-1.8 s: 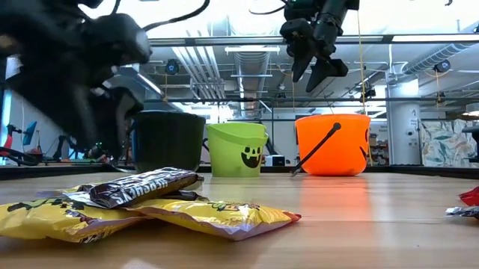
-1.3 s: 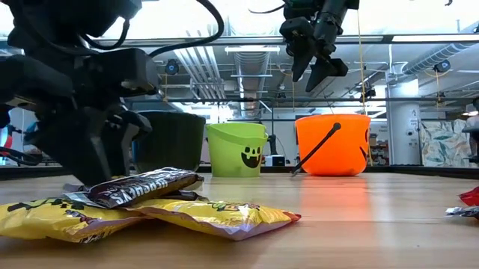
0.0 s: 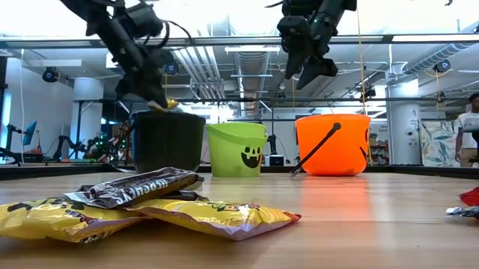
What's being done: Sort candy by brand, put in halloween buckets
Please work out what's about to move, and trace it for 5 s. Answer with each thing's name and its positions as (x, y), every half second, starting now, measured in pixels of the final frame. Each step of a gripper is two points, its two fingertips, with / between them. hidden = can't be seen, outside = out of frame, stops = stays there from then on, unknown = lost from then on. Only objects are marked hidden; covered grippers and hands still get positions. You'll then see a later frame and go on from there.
red candy packet: (472, 197) (472, 197) (472, 197) (472, 197) (450, 178) (412, 146) (375, 113) (300, 97) (249, 90) hidden hidden
robot's left gripper: (163, 107)/(165, 106) (162, 111)/(167, 108) (178, 49)/(181, 40) (185, 22)/(188, 11) (184, 23)/(188, 13) (184, 24)/(187, 15) (184, 24)/(187, 15) (180, 14)/outside (140, 15)/outside (136, 31)/(141, 14) (168, 45)/(171, 32)
robot's right gripper: (287, 80)/(297, 89) (317, 65)/(326, 78) outside/(427, 16) outside outside outside (415, 115)/(416, 119) (263, 83)/(265, 85) (244, 103)/(246, 105) (243, 101)/(249, 106) (295, 42)/(294, 57)

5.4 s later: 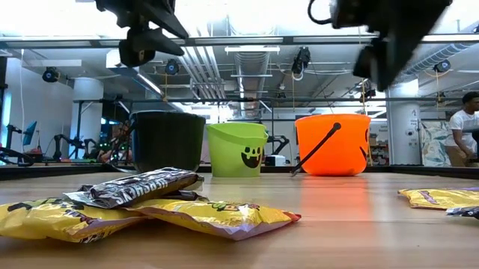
yellow candy packet: (445, 198) (445, 196) (410, 163) (324, 83) (264, 15) (255, 2) (254, 3) (223, 34) hidden hidden hidden
robot's left gripper: (183, 52)/(186, 39) (199, 53)/(203, 40) (202, 47)/(205, 33) (212, 6)/outside (233, 5)/outside (240, 12)/outside outside (240, 13)/(240, 13) (164, 88)/(164, 88) (164, 105)/(168, 103) (220, 28)/(223, 17)
robot's right gripper: (396, 66)/(383, 88) (475, 188)/(455, 189) outside (356, 114)/(356, 114) outside outside outside (256, 10)/(261, 22) (265, 32)/(272, 44) (273, 42)/(279, 52) (319, 40)/(324, 59)

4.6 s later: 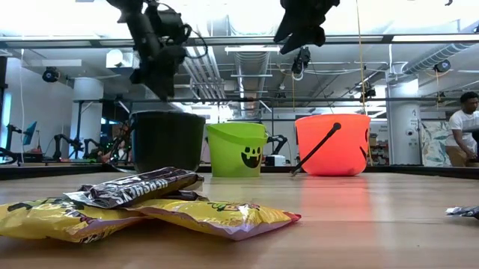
dark chocolate bar: hidden hidden hidden hidden hidden hidden (397, 102) (331, 80) (331, 103) hidden hidden
robot's left gripper: (166, 100)/(171, 97) (229, 8)/outside outside outside outside (185, 4)/outside outside (176, 14)/outside (176, 18)/(178, 2) (158, 12)/outside (171, 124)/(173, 107)
robot's right gripper: (275, 43)/(281, 53) (340, 34)/(347, 56) outside outside outside outside (329, 82)/(331, 84) (334, 82)/(335, 82) (329, 103)/(334, 103) (323, 84)/(334, 87) (314, 78)/(324, 82)

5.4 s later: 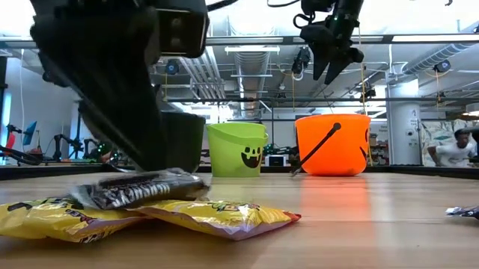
brown Hershey's bar: (140, 190) (156, 205) (164, 197) (173, 189) (174, 183) (165, 181) (155, 180) (157, 147) (172, 90) hidden hidden
dark brown candy bar: (161, 197) (142, 196) (147, 194) (151, 192) (151, 191) (145, 191) (140, 191) stops
yellow candy packet: (67, 220) (64, 215) (66, 211) (69, 206) (70, 203) (68, 204) stops
yellow candy packet with red corner: (216, 217) (229, 215) (217, 214) (206, 212) (199, 211) stops
robot's left gripper: (162, 173)/(161, 161) (163, 225)/(162, 224) (173, 157)/(173, 157) (178, 107)/(179, 107) (174, 164)/(202, 149) (172, 192)/(211, 176) (157, 212)/(185, 206) (156, 198)/(158, 198) (205, 41)/(206, 41) outside outside
robot's right gripper: (315, 81)/(325, 85) (320, 88)/(329, 92) (321, 91)/(331, 94) (321, 90)/(331, 94) (317, 88)/(326, 92) (317, 88)/(326, 92) (317, 88)/(326, 92) (317, 88)/(326, 92) (285, 42)/(289, 56) outside outside

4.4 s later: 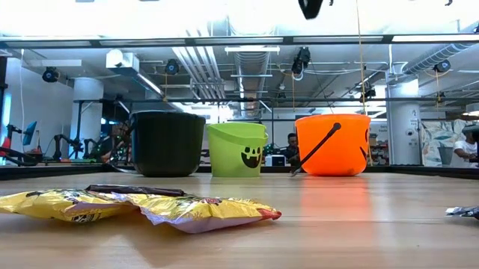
dark brown candy bar: (136, 191) (136, 191) (136, 191) (136, 191) (136, 191) (136, 191) (134, 190) (133, 189) (142, 168) (166, 116) (191, 64)
robot's left gripper: outside outside outside outside outside (181, 33)/(188, 6) (135, 138)/(136, 117) (156, 192)/(153, 187) (144, 209)/(138, 214) (156, 179)/(154, 180) (194, 74)/(197, 69)
robot's right gripper: outside outside outside outside (329, 107)/(329, 107) (328, 109)/(335, 110) (320, 85)/(331, 89) (318, 87)/(329, 91) (317, 88)/(328, 91) (316, 87)/(326, 91) (293, 53)/(300, 67)

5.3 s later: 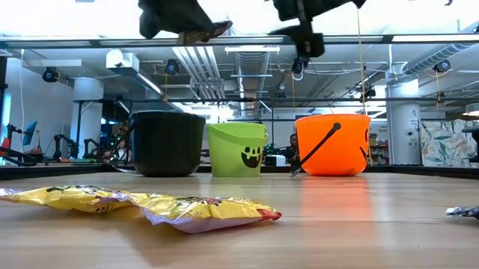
dark brown candy bar: (205, 33) (223, 29) (234, 27) (236, 27) (238, 28) (296, 91) hidden hidden hidden hidden hidden
robot's left gripper: (208, 37)/(211, 32) (228, 29)/(232, 24) (248, 34)/(252, 30) (244, 36)/(249, 33) (244, 31)/(254, 24) (215, 44)/(226, 32) (131, 46)/(139, 30) outside outside (86, 183)/(74, 183) (103, 178)/(88, 170)
robot's right gripper: (262, 7)/(269, 34) (240, 4)/(247, 33) (242, 10)/(248, 33) (248, 17)/(252, 30) (250, 21)/(251, 22) (300, 86)/(300, 86) (334, 109)/(341, 109) (305, 76)/(317, 82) (293, 78)/(306, 85) stops

